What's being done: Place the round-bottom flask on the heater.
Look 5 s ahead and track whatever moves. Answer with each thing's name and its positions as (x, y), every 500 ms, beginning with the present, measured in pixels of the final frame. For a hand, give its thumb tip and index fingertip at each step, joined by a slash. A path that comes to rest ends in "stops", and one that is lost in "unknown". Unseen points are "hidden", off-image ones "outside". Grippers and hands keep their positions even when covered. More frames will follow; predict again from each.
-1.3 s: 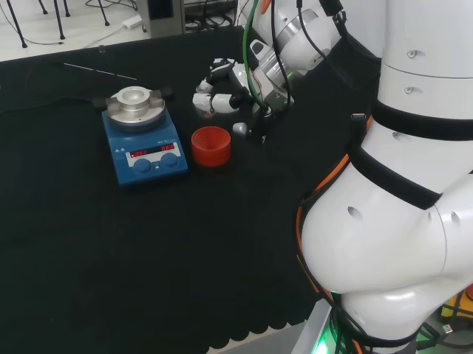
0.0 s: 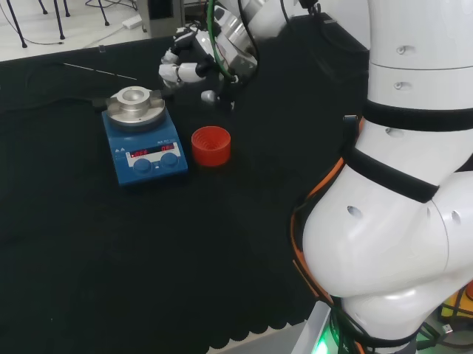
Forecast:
clear round-bottom flask: (171, 76) (153, 69) (138, 72) (134, 75) (130, 79) (131, 82) (132, 86) stops
five-fingered robot hand: (163, 72)/(166, 59) (144, 64)/(148, 52) (129, 66)/(132, 55) (125, 70)/(128, 59) (121, 74)/(124, 63) (122, 76)/(125, 65) (124, 81)/(128, 70) (124, 85)/(129, 73) (123, 86)/(128, 70) (123, 86)/(127, 65) (126, 83)/(131, 58)

